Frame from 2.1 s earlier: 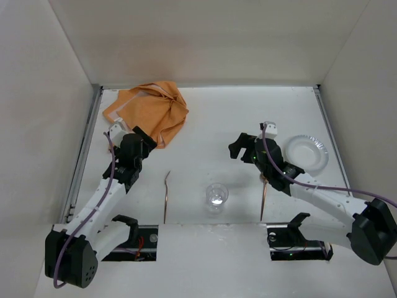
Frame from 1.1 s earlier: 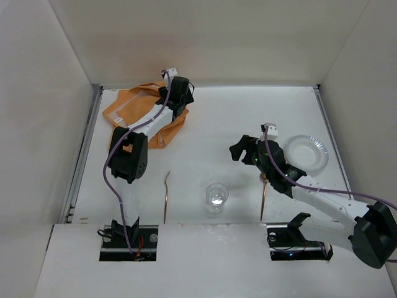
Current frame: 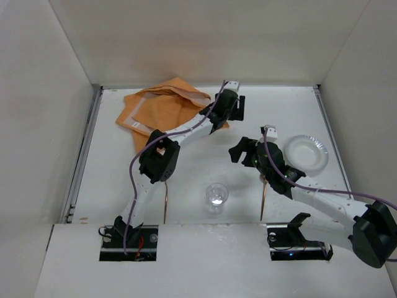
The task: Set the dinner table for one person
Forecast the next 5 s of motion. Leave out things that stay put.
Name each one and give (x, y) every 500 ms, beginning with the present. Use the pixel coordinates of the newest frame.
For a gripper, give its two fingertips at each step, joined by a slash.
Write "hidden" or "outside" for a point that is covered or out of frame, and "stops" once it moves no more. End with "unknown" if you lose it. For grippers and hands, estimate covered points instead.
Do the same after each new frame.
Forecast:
orange cloth placemat: (171, 116) (171, 116) (171, 116) (173, 115) (177, 113) (194, 116) (200, 118) (200, 118) (200, 118) (203, 120) (208, 126)
robot's left gripper: (226, 110)/(241, 112) (133, 120)/(141, 109) (127, 134)/(131, 123) (126, 125)/(127, 122) (175, 84)/(177, 83) (234, 108)/(245, 110) (169, 120)/(183, 114) (153, 146)/(164, 139) (159, 145)/(163, 141) (157, 142)/(159, 140) (153, 145)/(157, 142)
robot's right gripper: (230, 150)/(246, 152) (230, 155)/(233, 155) (221, 158)/(235, 157) (220, 158)/(234, 158) (222, 156)/(235, 156) (237, 149)/(250, 153) (243, 120)/(254, 127) (249, 127)/(258, 134) (247, 132)/(254, 139) (251, 139)/(251, 139) (249, 152)/(256, 158)

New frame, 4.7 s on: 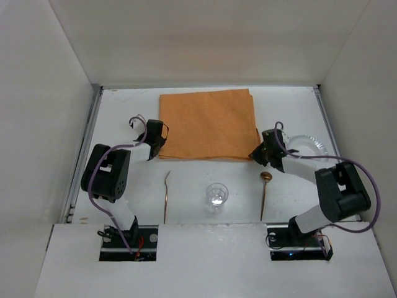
robot's left gripper: (157, 142)/(159, 140) (148, 140)/(156, 133) (170, 113)/(177, 107) (162, 125)/(168, 119) (158, 124)/(165, 118) (180, 132)/(187, 127) (168, 147)/(176, 142) (169, 140)/(180, 135) (172, 145)/(187, 141) (173, 151)/(187, 148) (174, 152)/(188, 149)
robot's right gripper: (251, 155)/(251, 155) (244, 125)/(256, 132) (245, 104)/(255, 109) (250, 104)/(251, 105) (256, 102)/(266, 106) (243, 93)/(245, 94) (255, 96)/(255, 96) (249, 78)/(255, 79) (252, 105)/(268, 105) (311, 152)/(319, 165) (314, 160)/(317, 174)

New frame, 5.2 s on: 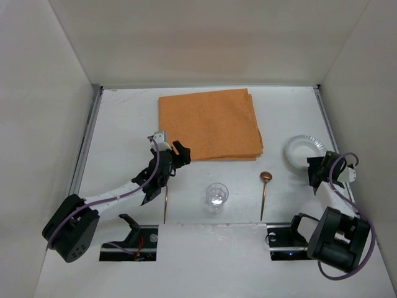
white plate: (306, 153) (306, 153) (296, 137) (239, 111) (214, 117) (208, 121) stops
clear cup: (217, 195) (217, 195) (217, 195) (217, 195) (217, 195) (217, 195) (217, 195) (217, 195) (217, 190) (218, 178) (235, 107)
robot's left gripper: (174, 151)/(188, 149) (174, 151)/(188, 148) (170, 151)/(183, 148) (167, 149)/(177, 146) (163, 151)/(173, 147) (163, 151)/(174, 147) (167, 143)/(173, 140) (166, 142)/(173, 139) (164, 143)/(173, 140) stops
robot's right gripper: (310, 160)/(311, 173) (307, 165)/(307, 168) (305, 154)/(305, 155) (238, 118)/(239, 119) (219, 124)/(220, 125) (216, 124)/(222, 131) (227, 130)/(232, 133) (225, 184)/(237, 181) (225, 193)/(233, 190) (226, 178)/(227, 178) (246, 105)/(246, 105)

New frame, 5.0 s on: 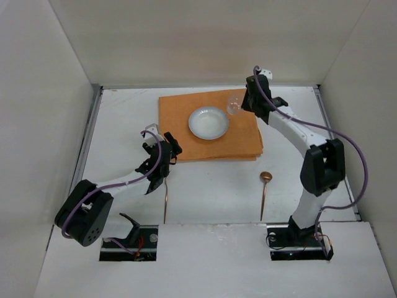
copper spoon: (264, 194) (264, 194) (264, 194) (264, 194) (264, 194) (264, 194) (264, 190) (260, 173) (248, 136) (246, 132) (243, 134)
robot's right gripper: (246, 104)/(246, 104) (248, 99)/(248, 99) (243, 99)/(250, 101) (247, 96)/(259, 99) (267, 157)/(272, 159) (262, 183)/(268, 186) (264, 190)/(266, 191) (261, 167)/(261, 167) (248, 129)/(248, 129) (246, 127)/(246, 127) (243, 131)/(244, 131)

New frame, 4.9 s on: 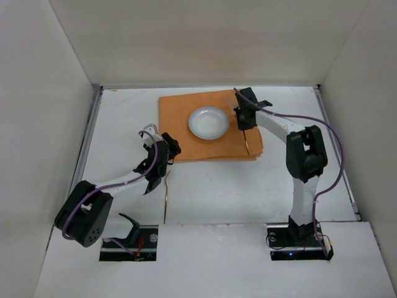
copper fork: (166, 197) (166, 197) (166, 197) (166, 197) (166, 197) (168, 196) (172, 175) (179, 138) (176, 136) stops
robot's left gripper: (165, 146)/(176, 141) (165, 146)/(176, 141) (161, 151)/(175, 147) (156, 184)/(163, 182) (160, 195)/(166, 195) (164, 197)/(169, 196) (170, 179)/(173, 178) (182, 129)/(184, 129) (175, 134)/(177, 134) (171, 136)/(180, 136) (161, 137)/(177, 134)
robot's right gripper: (243, 129)/(243, 129) (241, 135)/(248, 135) (241, 129)/(247, 129) (240, 139)/(242, 139) (239, 138)/(241, 139) (237, 139)/(240, 140) (236, 138)/(240, 139) (235, 139)/(240, 140) (234, 141)/(240, 142) (233, 141)/(240, 142) (234, 141)/(244, 143)

